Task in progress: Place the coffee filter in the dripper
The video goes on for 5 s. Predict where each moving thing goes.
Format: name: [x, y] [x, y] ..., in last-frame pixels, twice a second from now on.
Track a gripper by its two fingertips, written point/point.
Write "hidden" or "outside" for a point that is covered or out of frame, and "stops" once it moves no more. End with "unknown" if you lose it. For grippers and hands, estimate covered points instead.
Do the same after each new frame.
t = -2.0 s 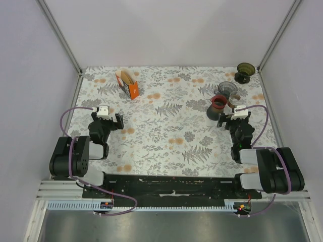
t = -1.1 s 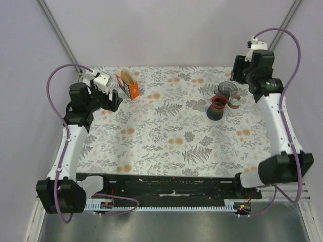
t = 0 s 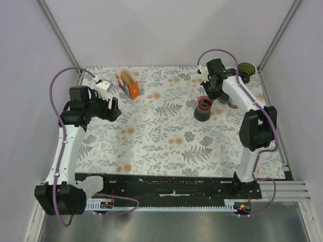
dark carafe with red rim: [203, 109] [170, 126] [157, 133] stops
clear grey dripper: [227, 91] [227, 91] [227, 91] [227, 91] [221, 90] [191, 91] [160, 105] [154, 118] stops
robot's left gripper: [108, 107]/[120, 112] [109, 107]/[121, 112] [108, 107]/[120, 112] [110, 105]/[121, 110] [110, 106]/[121, 110] [110, 100]/[122, 105] [106, 98]/[119, 105] [104, 104]/[117, 111] [104, 105]/[117, 111] [104, 106]/[117, 113] [99, 88]/[113, 86]
robot's right gripper: [211, 101]/[211, 101] [168, 119]/[170, 117] [173, 93]/[184, 84] [211, 84]/[225, 80] [219, 88]/[219, 88] [182, 89]/[182, 89] [162, 115]/[162, 115] [159, 127]/[159, 127] [156, 124]/[156, 124] [157, 128]/[155, 123] [153, 116]/[152, 95]

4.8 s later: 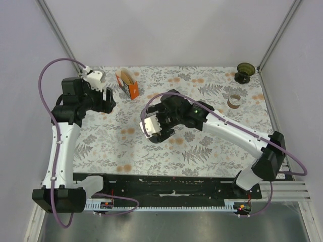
orange filter box: [128, 85] [128, 85] [128, 85] [126, 94] [123, 101] [120, 105] [121, 105] [124, 106] [126, 107] stops
brown paper coffee filter: [128, 80] [128, 80] [128, 80] [126, 89] [123, 96] [121, 101] [122, 102] [124, 102] [127, 103] stops
robot's left gripper: [101, 99]/[115, 103] [109, 83]/[121, 78] [119, 81]/[124, 79] [121, 88]/[121, 88] [117, 100]/[117, 100] [115, 101]/[115, 101] [117, 102]/[117, 102] [118, 103]/[118, 103] [122, 104]/[122, 104] stops
robot's right gripper: [159, 131]/[152, 113] [160, 99]/[168, 78] [164, 107]/[173, 89] [161, 103]/[172, 86] [131, 92]/[137, 87] [121, 107]/[124, 105] [126, 103]/[128, 102] [129, 100]/[133, 98] [128, 101]/[131, 100] [124, 100]/[129, 98] [125, 99]/[134, 96]

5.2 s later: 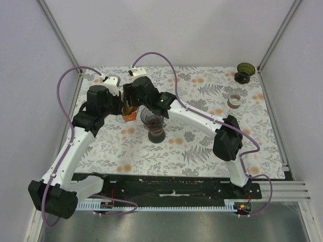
orange filter box: [129, 107] [129, 108] [132, 108] [130, 110] [128, 118] stops
brown paper coffee filter: [129, 103] [129, 103] [132, 103] [132, 98] [139, 97] [148, 93] [155, 102] [159, 107] [146, 118] [147, 124] [146, 120]
robot's left gripper: [123, 104]/[123, 104] [124, 103]/[124, 103] [125, 101]/[125, 101] [124, 102]/[124, 102] [124, 112]/[124, 112] [116, 110]/[128, 112] [116, 89]/[129, 96] [123, 94]/[133, 106] [131, 103]/[135, 120] [144, 126]/[144, 126] [144, 125]/[144, 125]
robot's right gripper: [126, 98]/[137, 95] [125, 98]/[135, 95] [132, 97]/[132, 97] [133, 86]/[133, 86] [138, 90]/[138, 90] [145, 83]/[145, 83] [154, 100]/[154, 100] [155, 107]/[155, 107] [143, 116]/[143, 116] [139, 120]/[139, 120] [140, 121]/[140, 117]

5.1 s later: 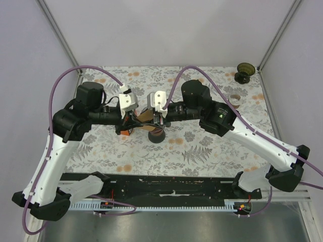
brown paper coffee filter: [146, 119] [134, 112] [130, 115] [133, 118] [133, 120] [132, 115] [130, 100] [146, 119] [147, 122] stops
robot's left gripper: [144, 124]/[144, 124] [122, 107]/[122, 107] [129, 111]/[129, 111] [130, 116]/[130, 116] [130, 116]/[130, 116] [132, 115]/[132, 115] [128, 101]/[128, 101] [143, 126]/[143, 126] stops
robot's right gripper: [141, 123]/[141, 114] [161, 106]/[168, 90] [152, 104]/[159, 95] [148, 103]/[149, 101] [142, 110]/[142, 110] [142, 111]/[142, 111] [161, 105]/[163, 96] [169, 125]/[168, 113] [162, 127]/[162, 126] stops

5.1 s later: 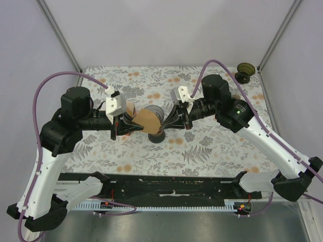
brown paper coffee filter: [147, 122] [145, 122] [146, 123] [146, 123] [146, 125] [146, 124] [144, 121] [145, 119] [145, 119] [148, 107] [153, 90]
robot's left gripper: [144, 127]/[144, 127] [143, 127]/[143, 127] [143, 128]/[143, 128] [143, 128]/[143, 128] [143, 128]/[143, 128] [142, 126]/[142, 126] [142, 125]/[142, 125] [141, 124]/[141, 124] [141, 124]/[141, 124] [141, 122]/[142, 122] [127, 86]/[137, 97]
robot's right gripper: [160, 127]/[160, 127] [159, 126]/[159, 126] [161, 126]/[161, 126] [160, 127]/[160, 127] [158, 129]/[158, 127] [157, 132]/[155, 127] [155, 132]/[154, 127] [151, 121]/[151, 119] [150, 122]/[150, 119] [147, 120]/[147, 120] [159, 93]/[159, 93]

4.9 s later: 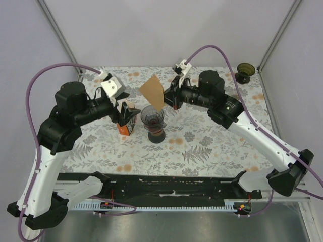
brown paper coffee filter: [153, 92] [153, 86] [155, 87] [153, 89] [151, 92] [152, 91] [148, 91] [147, 89] [150, 83] [153, 79] [151, 80]
robot's left gripper: [130, 95]/[140, 109] [138, 85]/[152, 98] [144, 85]/[155, 97] [141, 82]/[149, 89] [138, 71]/[150, 80] [142, 78]/[142, 78] [144, 81]/[144, 81] [143, 80]/[143, 80] [135, 73]/[146, 79] [140, 79]/[140, 79] [141, 78]/[141, 78]
robot's right gripper: [156, 97]/[156, 97] [155, 91]/[155, 91] [149, 91]/[149, 91] [150, 87]/[150, 87] [149, 90]/[149, 90] [157, 89]/[157, 89] [146, 86]/[150, 85] [150, 86]/[150, 86] [148, 83]/[148, 83] [150, 77]/[150, 77] [155, 75]/[158, 74]

